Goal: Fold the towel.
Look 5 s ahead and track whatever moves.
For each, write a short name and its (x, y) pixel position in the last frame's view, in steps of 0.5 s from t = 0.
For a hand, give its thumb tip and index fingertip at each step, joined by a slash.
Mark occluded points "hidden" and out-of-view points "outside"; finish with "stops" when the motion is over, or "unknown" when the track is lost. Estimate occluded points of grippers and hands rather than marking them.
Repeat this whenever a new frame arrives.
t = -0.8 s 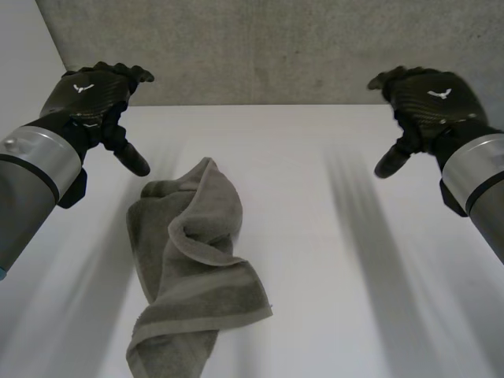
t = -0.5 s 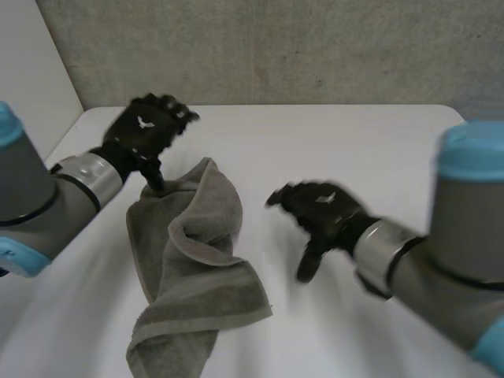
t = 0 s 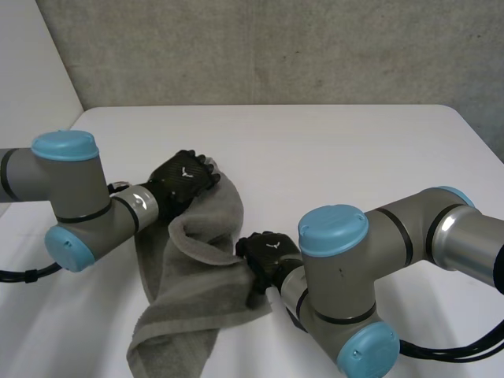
gray towel: (193, 269) (205, 236) (220, 197) (243, 211) (251, 216) (252, 217) (253, 213) (271, 203) (265, 149) (251, 86) (242, 68)
left robot hand: (200, 189)/(217, 178) (175, 113)/(191, 85) (140, 173)/(151, 146) (150, 224)/(166, 187) (149, 245)/(165, 203) (159, 268)/(181, 227) (143, 244)/(153, 213) (112, 216)/(120, 185) outside outside outside
right robot hand: (253, 302)/(240, 254) (277, 177)/(265, 154) (326, 176)/(300, 145) (376, 211)/(355, 177) (395, 212)/(382, 185) (396, 213)/(383, 192) (395, 220)/(382, 200) (409, 190)/(396, 163) outside outside outside

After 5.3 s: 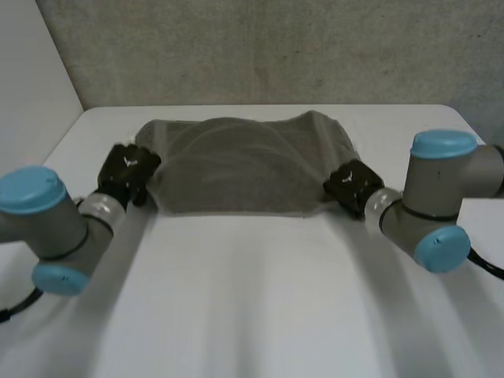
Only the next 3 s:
gray towel: (246, 167) (272, 178) (271, 207) (269, 206) (271, 206) (281, 207) (295, 209)
left robot hand: (139, 201)/(156, 165) (80, 192)/(99, 154) (133, 187)/(147, 163) (146, 200)/(161, 140) (140, 223)/(155, 149) (142, 221)/(158, 150) (140, 222)/(154, 146)
right robot hand: (345, 208)/(328, 191) (456, 172)/(421, 138) (395, 183)/(371, 160) (373, 182)/(345, 131) (415, 238)/(390, 184) (413, 212)/(395, 183) (309, 167)/(283, 135)

